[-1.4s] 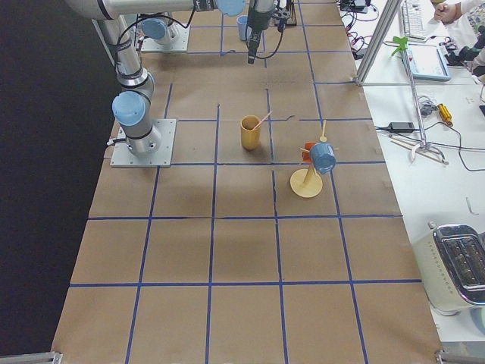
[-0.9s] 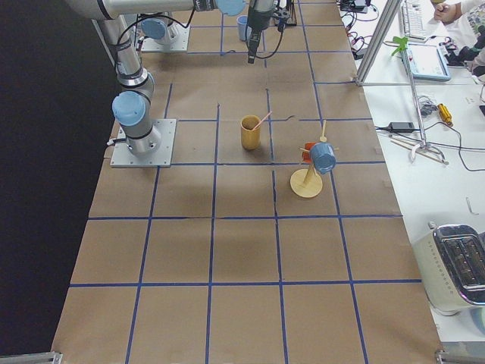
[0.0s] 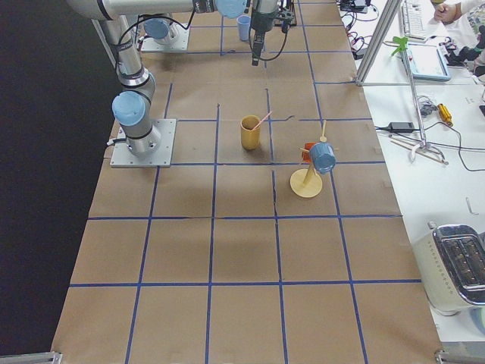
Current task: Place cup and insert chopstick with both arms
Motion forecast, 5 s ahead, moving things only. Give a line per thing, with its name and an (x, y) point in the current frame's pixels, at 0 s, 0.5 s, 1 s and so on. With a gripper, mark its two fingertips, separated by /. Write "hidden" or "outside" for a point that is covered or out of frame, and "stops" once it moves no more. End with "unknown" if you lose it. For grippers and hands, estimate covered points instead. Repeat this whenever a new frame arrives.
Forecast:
light blue cup: (244, 28) (244, 28) (251, 29) (259, 31) (266, 32) (272, 53) (272, 61) (270, 65) (269, 69) stops
pink chopstick: (258, 125) (258, 125) (258, 125) (258, 125) (258, 125) (256, 125) (254, 111) (251, 94) (248, 77) (256, 64) (269, 53)
left gripper: (255, 65)/(255, 61) (267, 86)/(267, 81) (267, 97)/(267, 92) (266, 107)/(266, 102) (265, 118)/(265, 112) (266, 117)/(266, 114) (266, 102)/(266, 99) (266, 84)/(266, 81) (265, 66)/(265, 63) (274, 53)/(274, 50) (286, 42)/(286, 39)
right gripper: outside outside outside outside (268, 31)/(268, 27) (274, 51)/(274, 48) outside outside outside outside outside

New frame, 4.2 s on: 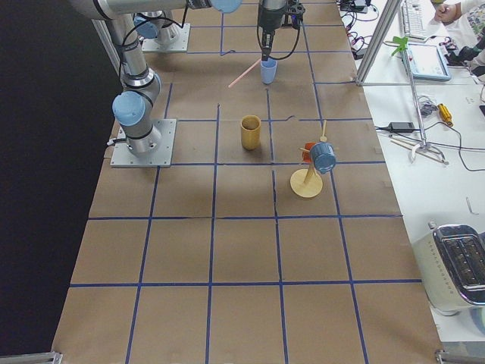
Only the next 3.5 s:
pink chopstick: (247, 71) (260, 60) (273, 49) (283, 43) (280, 52) (278, 58) stops
left gripper: (265, 61)/(265, 58) (278, 49)/(278, 46) (290, 38)/(290, 35) (299, 32)/(299, 29) (295, 42)/(295, 38) (294, 45)/(294, 41) (281, 47)/(282, 42) (266, 49)/(266, 44)

